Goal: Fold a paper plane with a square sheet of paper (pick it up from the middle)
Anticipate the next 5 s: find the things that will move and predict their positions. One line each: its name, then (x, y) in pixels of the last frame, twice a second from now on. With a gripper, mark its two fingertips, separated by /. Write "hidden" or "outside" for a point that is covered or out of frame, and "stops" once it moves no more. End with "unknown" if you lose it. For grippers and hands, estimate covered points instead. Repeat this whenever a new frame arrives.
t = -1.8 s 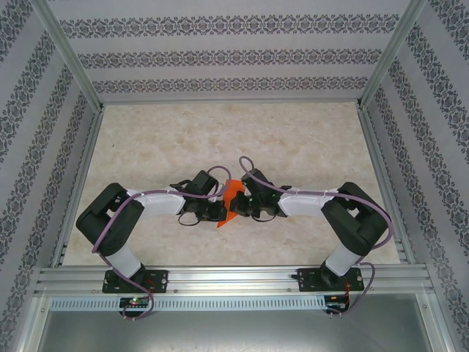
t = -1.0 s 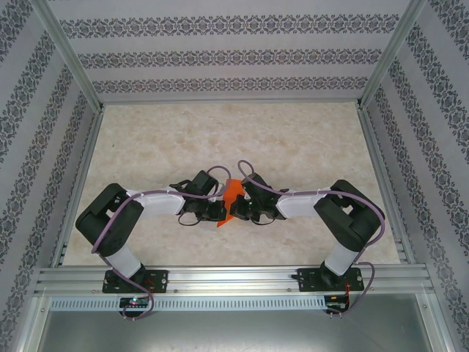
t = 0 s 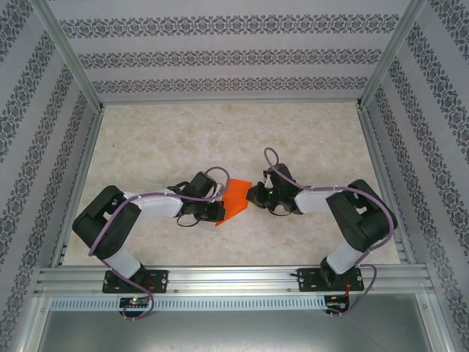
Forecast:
robot's left gripper: (222, 217)/(223, 217) (221, 218)/(222, 218) (225, 211)/(227, 211) (232, 216)/(234, 216) (229, 219)/(231, 218) (221, 222)/(223, 221) (213, 229)/(215, 229) (219, 209)/(221, 208) (224, 211)/(226, 210) stops
robot's right gripper: (245, 198)/(247, 199) (231, 202)/(232, 203) (233, 205)/(234, 206) (233, 205)/(234, 206) (233, 206)/(234, 206) (233, 205)/(234, 206) (233, 205)/(235, 206) (235, 205)/(237, 206) (230, 203)/(232, 204) (232, 209)/(234, 210) (245, 201)/(248, 202)

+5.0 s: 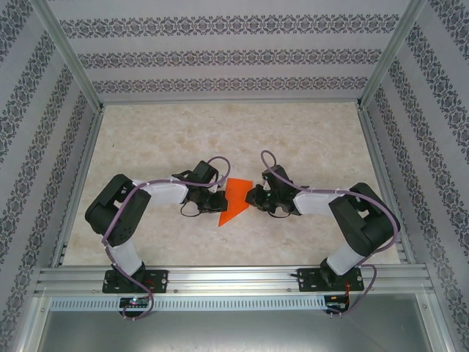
robot's left gripper: (225, 210)/(226, 210) (223, 206)/(226, 206) (220, 201)/(224, 201) (216, 206)/(222, 206) (224, 214)/(233, 218) (222, 213)/(232, 218) (216, 217)/(226, 222) (220, 216)/(226, 219) (220, 215)/(224, 218) (217, 212)/(225, 215) (217, 210)/(228, 215)
robot's right gripper: (245, 201)/(248, 202) (247, 198)/(254, 202) (237, 200)/(244, 205) (233, 199)/(238, 201) (234, 202)/(238, 203) (234, 202)/(238, 204) (235, 200)/(237, 202) (235, 200)/(237, 202) (235, 200)/(238, 202) (236, 196)/(241, 199) (235, 201)/(238, 202)

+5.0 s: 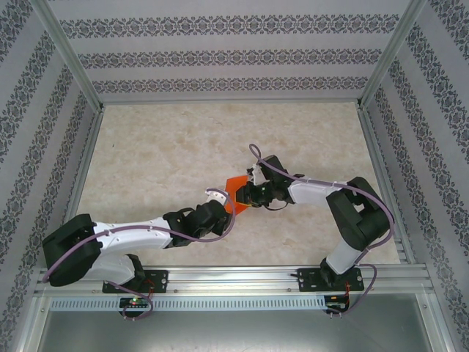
robot's left gripper: (218, 210)/(228, 215) (224, 208)/(236, 214) (221, 212)/(230, 216) (224, 214)/(227, 215) (220, 213)/(228, 217) (222, 210)/(231, 215) (220, 210)/(227, 214) (223, 213)/(225, 214) (228, 212)/(229, 213) (212, 206)/(222, 213) (215, 206)/(226, 213)

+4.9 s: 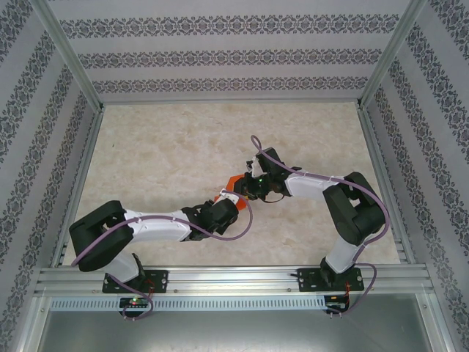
robot's left gripper: (216, 207)/(226, 215) (216, 208)/(222, 212) (219, 210)/(219, 211) (220, 209)/(221, 210) (224, 213)/(224, 213) stops
robot's right gripper: (232, 193)/(236, 194) (233, 193)/(236, 195) (233, 194)/(236, 195) (234, 187)/(240, 191) (240, 189)/(246, 192) (235, 194)/(241, 197) (228, 192)/(231, 193) (228, 193)/(231, 195) (225, 190)/(228, 192) (226, 194)/(229, 195) (227, 194)/(230, 195)

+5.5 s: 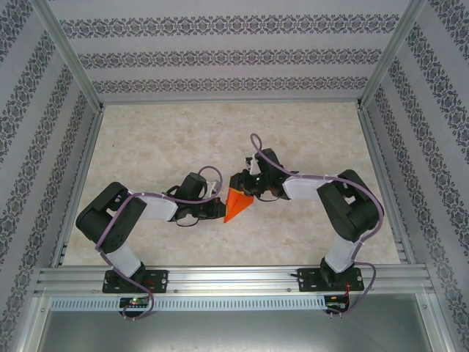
robot's left gripper: (226, 213)/(227, 213) (226, 213)/(227, 213) (226, 213)/(227, 213) (226, 213)/(227, 213) (224, 214)/(227, 213) (226, 206)/(227, 206) (232, 208)/(234, 208) (230, 216)/(232, 215) (228, 222)/(230, 222) (222, 220)/(224, 220) (232, 208)/(234, 208)

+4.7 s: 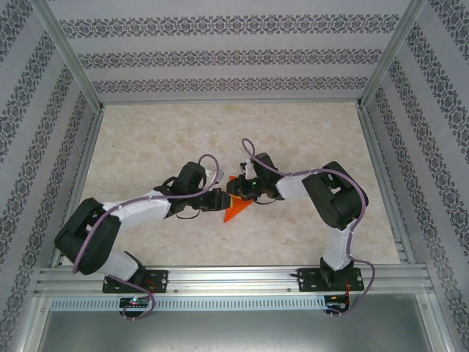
robot's left gripper: (230, 205)/(232, 205) (232, 210)/(234, 210) (232, 212)/(232, 212) stops
robot's right gripper: (226, 192)/(230, 194) (226, 192)/(230, 194) (230, 192)/(234, 194) (233, 196)/(233, 196) (231, 203)/(231, 203) (235, 195)/(236, 195) (237, 190)/(238, 190) (245, 181)/(246, 182) (254, 173)/(256, 174) (235, 184)/(236, 184) (236, 195)/(236, 196)

